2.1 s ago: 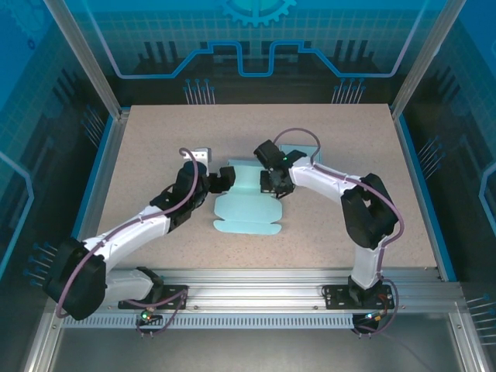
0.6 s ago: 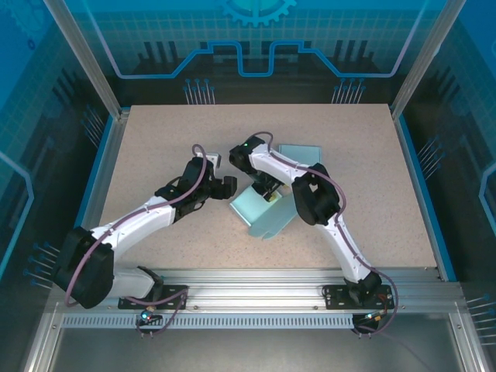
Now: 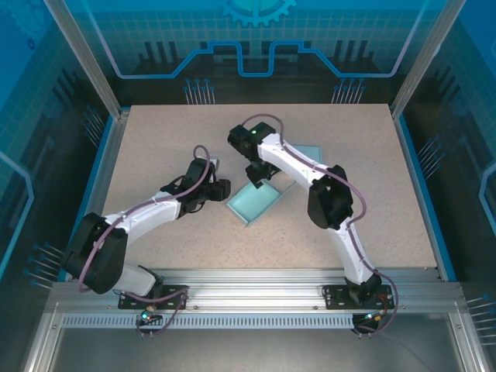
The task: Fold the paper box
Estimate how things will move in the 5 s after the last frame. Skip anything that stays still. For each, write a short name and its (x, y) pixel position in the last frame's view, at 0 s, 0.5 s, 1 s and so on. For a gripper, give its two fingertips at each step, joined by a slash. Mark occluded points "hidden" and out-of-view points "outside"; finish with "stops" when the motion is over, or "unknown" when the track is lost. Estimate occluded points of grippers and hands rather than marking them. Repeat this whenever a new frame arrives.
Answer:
light teal paper box: (257, 202) (257, 202) (273, 202) (293, 202) (292, 201) (291, 198) (277, 184) (259, 181) stops
robot's left gripper: (209, 184)/(225, 186) (210, 195)/(222, 196) (232, 212)/(243, 214) (248, 200)/(262, 207) (258, 185)/(269, 196) (260, 188)/(266, 194) (240, 196)/(242, 197) (231, 204)/(239, 205) (217, 166)/(230, 169) (223, 170)/(235, 174) (229, 168)/(236, 171)
robot's right gripper: (263, 183)/(278, 172) (293, 162)/(326, 154) (328, 191)/(361, 195) (343, 192)/(375, 203) (343, 193)/(375, 205) (341, 192)/(372, 204) (313, 187)/(341, 197) (292, 179)/(310, 184) (289, 174)/(306, 176) (282, 173)/(296, 174) (278, 170)/(287, 170)

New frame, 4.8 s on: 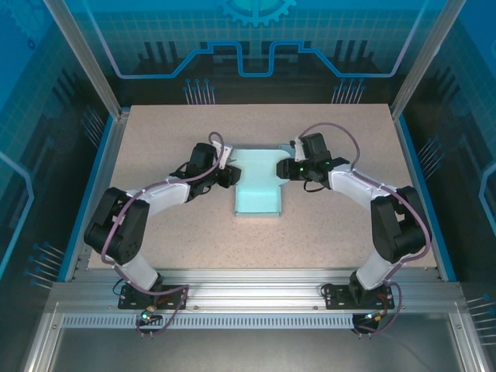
light teal paper box: (259, 181) (256, 180) (258, 176) (261, 179) (260, 177) (254, 171) (247, 164) (248, 169) (250, 176) (247, 183) (243, 183)
robot's left gripper: (229, 168)/(238, 171) (233, 169)/(235, 169) (237, 166)/(238, 166) (239, 171)/(239, 171) (239, 173)/(240, 173) (228, 151)/(229, 151) (227, 160)/(227, 160) (228, 166)/(230, 166) (229, 168)/(236, 168) (228, 172)/(242, 175) (217, 175)/(233, 179)
robot's right gripper: (279, 170)/(289, 170) (274, 173)/(281, 172) (274, 172)/(277, 171) (275, 171)/(282, 170) (278, 172)/(280, 172) (267, 155)/(267, 155) (264, 157)/(264, 157) (264, 159)/(265, 159) (261, 168)/(268, 166) (260, 171)/(275, 169) (267, 175)/(284, 172)

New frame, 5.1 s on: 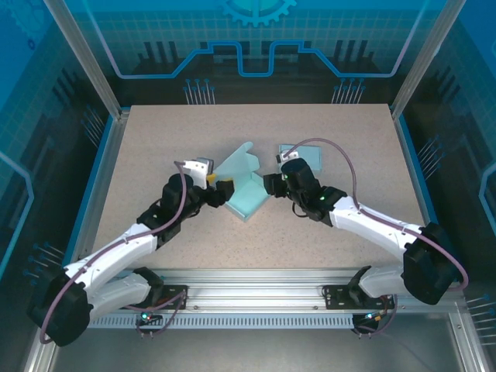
light teal paper box: (243, 183) (243, 183) (243, 183) (243, 183) (243, 182) (241, 184) (239, 185) (237, 188) (236, 196) stops
robot's left gripper: (215, 175)/(232, 180) (203, 177)/(216, 180) (208, 192)/(216, 192) (211, 192)/(220, 192) (216, 189)/(217, 189) (219, 178)/(219, 178) (218, 178)/(219, 178) (218, 184)/(219, 184) (216, 195)/(217, 195) stops
robot's right gripper: (269, 176)/(285, 173) (269, 151)/(283, 145) (253, 158)/(261, 152) (250, 160)/(258, 154) (252, 162)/(253, 161) (259, 164)/(260, 164) (258, 171)/(258, 171) (258, 180)/(259, 179) (255, 189)/(255, 189) (254, 190)/(254, 190) (251, 189)/(251, 189)

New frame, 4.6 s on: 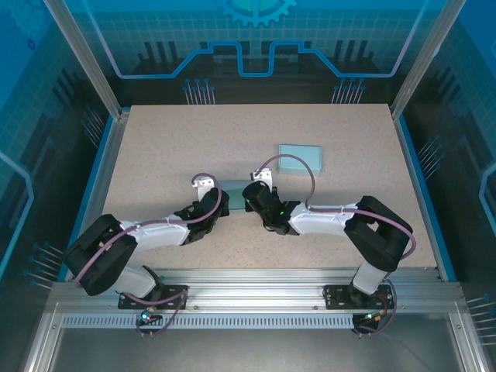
light teal paper box: (235, 195) (234, 194) (233, 194) (230, 195) (229, 198) (234, 203) (236, 205) stops
robot's left gripper: (218, 198)/(218, 197) (217, 200)/(218, 200) (217, 201)/(220, 201) (206, 211)/(228, 209) (188, 204)/(216, 202) (196, 187)/(223, 186) (202, 189)/(228, 190) (200, 201)/(226, 201) (202, 205)/(227, 203) (203, 205)/(226, 203) (197, 198)/(219, 195)
robot's right gripper: (254, 190)/(254, 190) (249, 189)/(250, 189) (254, 196)/(254, 196) (253, 198)/(253, 198) (252, 200)/(253, 199) (244, 209)/(262, 203) (239, 211)/(266, 199) (257, 196)/(287, 187) (248, 187)/(275, 183) (248, 199)/(272, 195) (253, 208)/(273, 201)

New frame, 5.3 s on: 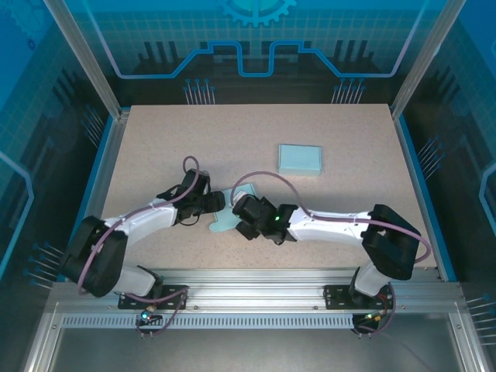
light teal paper box: (237, 207) (246, 199) (247, 196) hidden hidden (263, 208) (261, 204) stops
robot's left gripper: (204, 203)/(220, 200) (222, 191)/(233, 189) (217, 182)/(232, 181) (192, 174)/(217, 173) (169, 167)/(198, 165) (197, 164)/(218, 170) (225, 162)/(232, 176) (235, 180)/(237, 191) (236, 178)/(239, 190) (236, 163)/(239, 179) (237, 169)/(238, 183)
robot's right gripper: (245, 223)/(260, 206) (248, 225)/(259, 207) (246, 214)/(253, 202) (245, 202)/(246, 201) (248, 190)/(249, 190) (268, 202)/(268, 202) (267, 196)/(268, 194) (262, 196)/(267, 189) (277, 191)/(295, 179) (286, 202)/(303, 196) (288, 205)/(300, 201)

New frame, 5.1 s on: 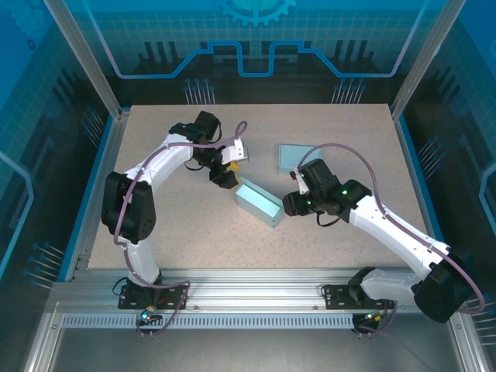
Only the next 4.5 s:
light teal paper box: (260, 202) (260, 203) (260, 200) (258, 202) (256, 203) (258, 194) (255, 195) (253, 196) (252, 197) (250, 201)
robot's left gripper: (238, 171)/(239, 184) (244, 177)/(245, 186) (242, 179)/(243, 179) (238, 185)/(238, 185) (236, 185)/(236, 185) (232, 184)/(233, 185) (232, 181)/(233, 182) (229, 185)/(230, 185) stops
robot's right gripper: (287, 205)/(299, 202) (286, 207)/(291, 205) (286, 203)/(287, 203) (284, 197)/(285, 197) (280, 196)/(280, 196) (277, 186)/(278, 186) (276, 185)/(276, 185) (273, 186)/(273, 186) (273, 187)/(273, 187) (272, 190)/(273, 190)

